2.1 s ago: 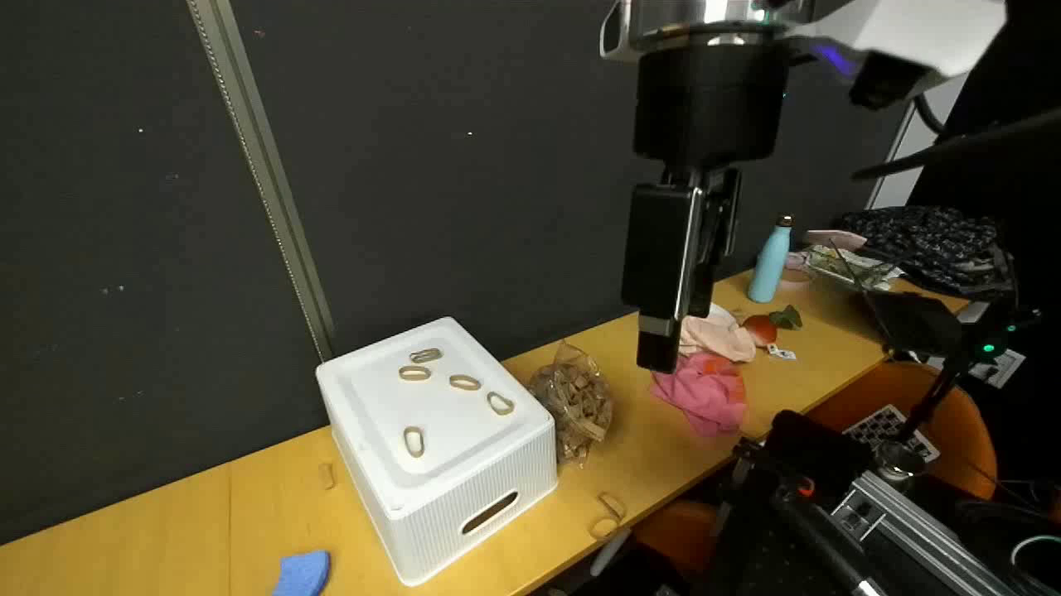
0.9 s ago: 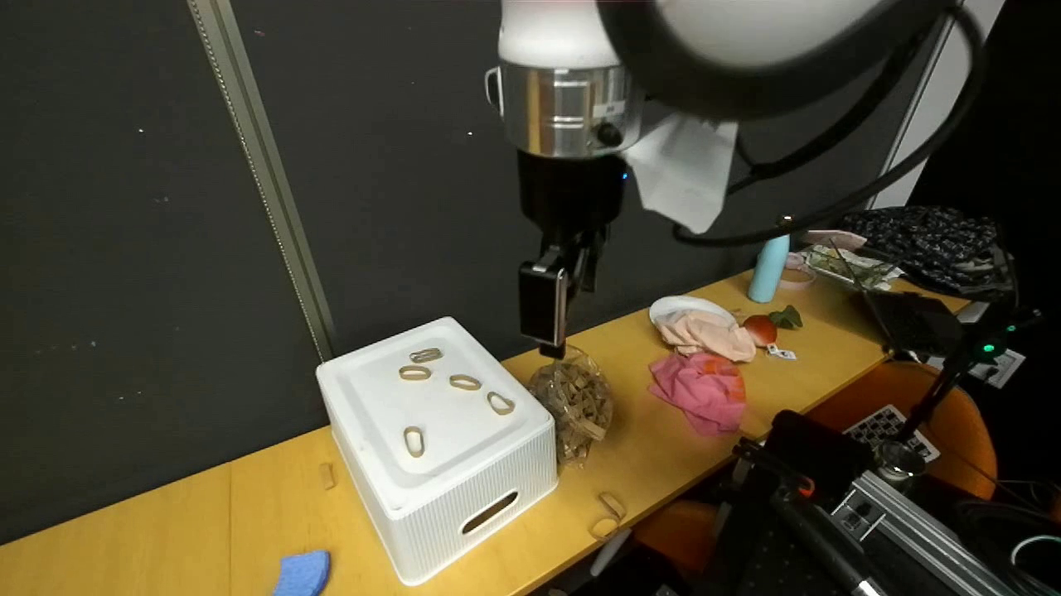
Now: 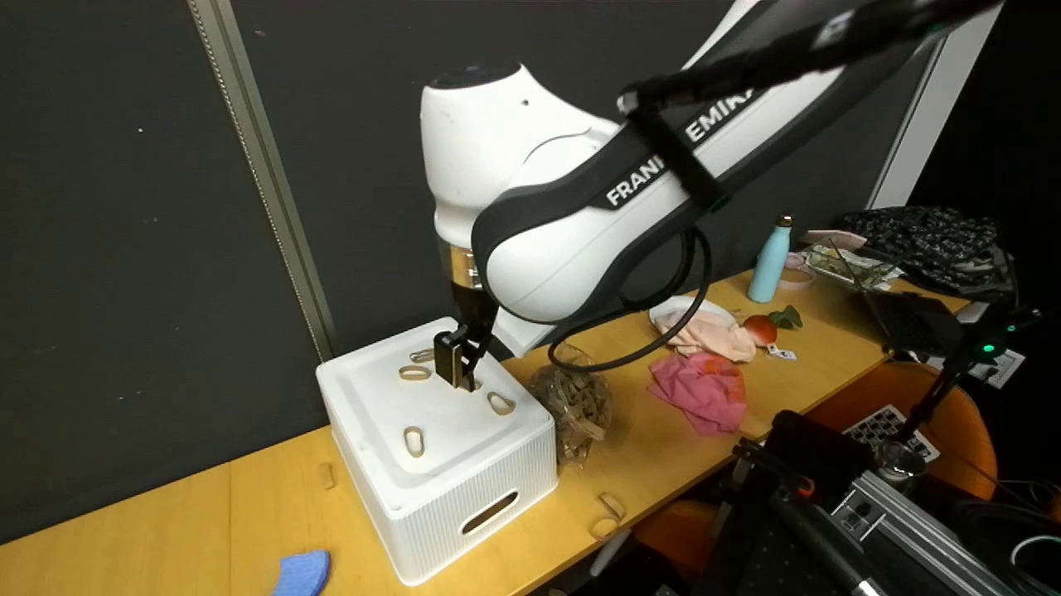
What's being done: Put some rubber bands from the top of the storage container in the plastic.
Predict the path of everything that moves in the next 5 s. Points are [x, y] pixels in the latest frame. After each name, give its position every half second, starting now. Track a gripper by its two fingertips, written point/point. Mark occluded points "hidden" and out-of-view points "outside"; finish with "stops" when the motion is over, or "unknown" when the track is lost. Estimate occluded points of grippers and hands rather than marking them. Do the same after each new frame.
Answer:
tan rubber band: [414, 440] [414, 440] [414, 440] [414, 440] [414, 440] [414, 440] [424, 433] [439, 422] [469, 409] [545, 391] [596, 383]
gripper: [514, 343]/[468, 383] [493, 375]/[445, 413] [499, 389]/[452, 425] [475, 398]/[428, 429] [447, 411]/[398, 442] [439, 421]/[398, 447] [429, 437]/[416, 445] [421, 440]/[420, 441] [458, 394]/[457, 394] [540, 378]/[539, 379] [607, 384]/[606, 384]

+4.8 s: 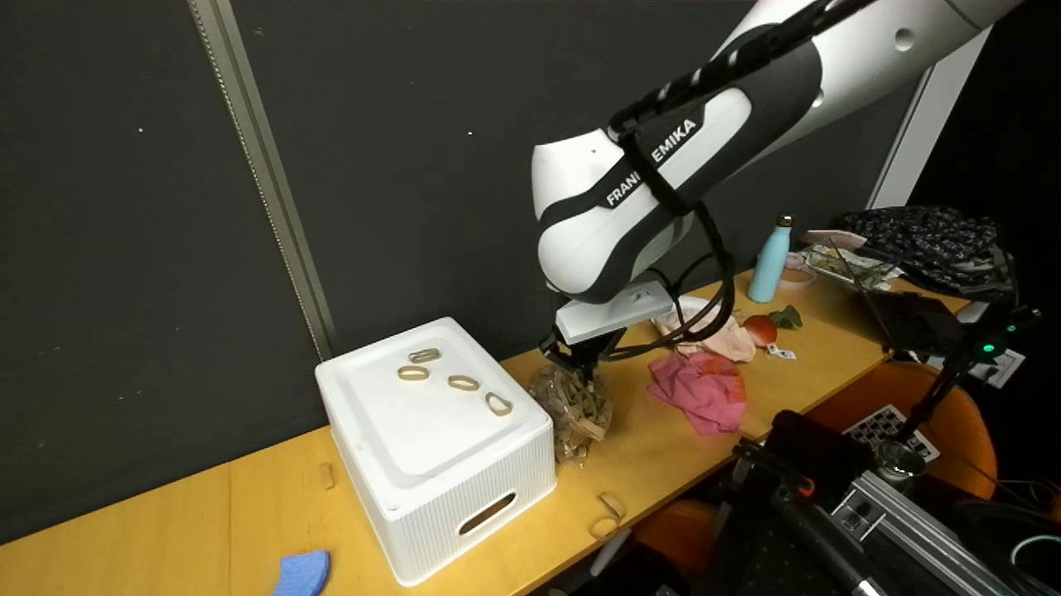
tan rubber band: [589, 382] [599, 387] [579, 399] stops
gripper: [587, 384]/[586, 385] [603, 384]/[601, 385] [574, 395]/[567, 398] [579, 378]/[543, 391] [563, 334]/[514, 350] [516, 318]/[473, 338] [490, 329]/[454, 354] [478, 343]/[446, 370] [468, 344]/[437, 372] [461, 353]/[432, 383] [440, 349]/[413, 383]

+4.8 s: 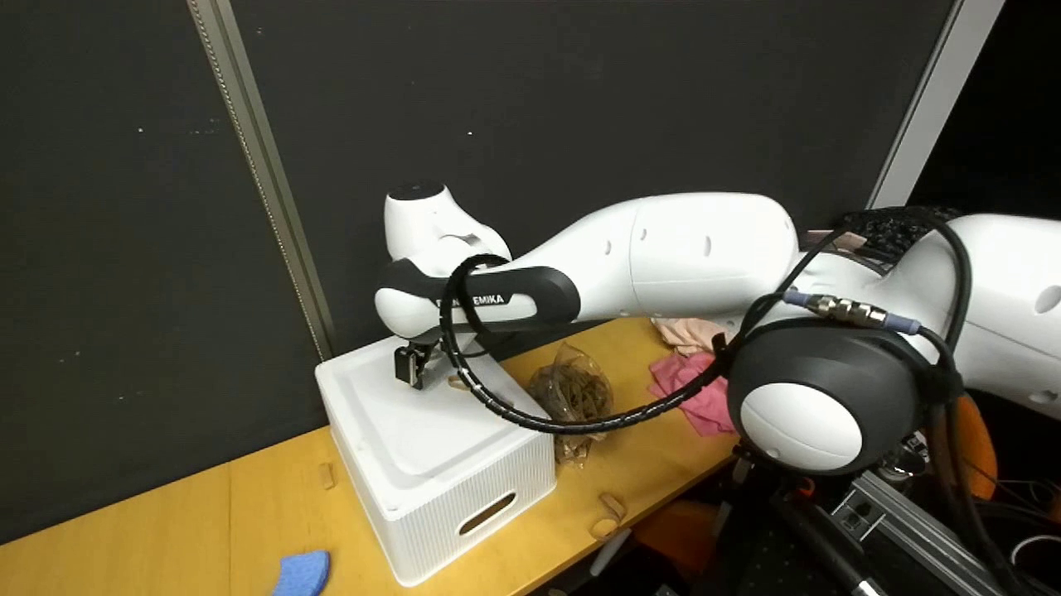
gripper: [447, 354]/[419, 387] [441, 342]/[415, 377] [443, 341]/[419, 375] [436, 354]/[425, 369] [429, 361]/[429, 361] [430, 348]/[429, 349] [439, 334]/[439, 335] [453, 334]/[446, 343] [456, 331]/[436, 359] [448, 333]/[423, 364] [460, 335]/[436, 365]

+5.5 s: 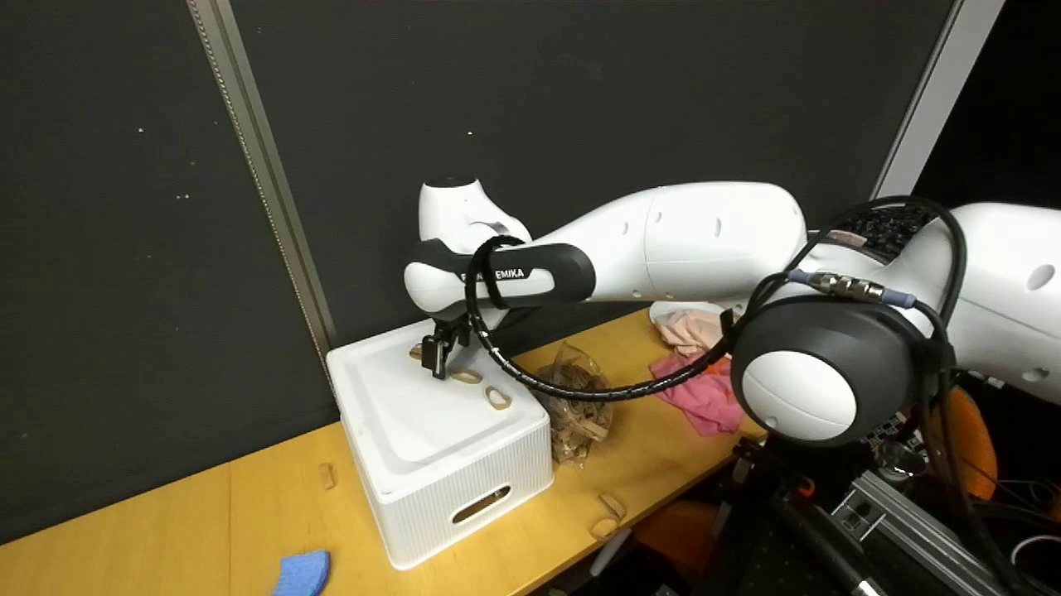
tan rubber band: [424, 356] hidden hidden [428, 353] [427, 351] [427, 349] [426, 347] [437, 349] [454, 367] [466, 385] [467, 391]
tan rubber band: [431, 348] hidden hidden hidden hidden hidden [431, 343] [440, 344] [457, 362] [467, 380] [469, 387]
gripper: [465, 348]/[441, 378] [457, 344]/[434, 374] [450, 340]/[427, 371] [439, 346]/[427, 363] [431, 356]/[430, 357] [434, 345]/[433, 346] [438, 344]/[437, 345] [445, 341]/[443, 342] [466, 368]/[465, 369] [466, 387]/[465, 388] [462, 390]/[454, 395]

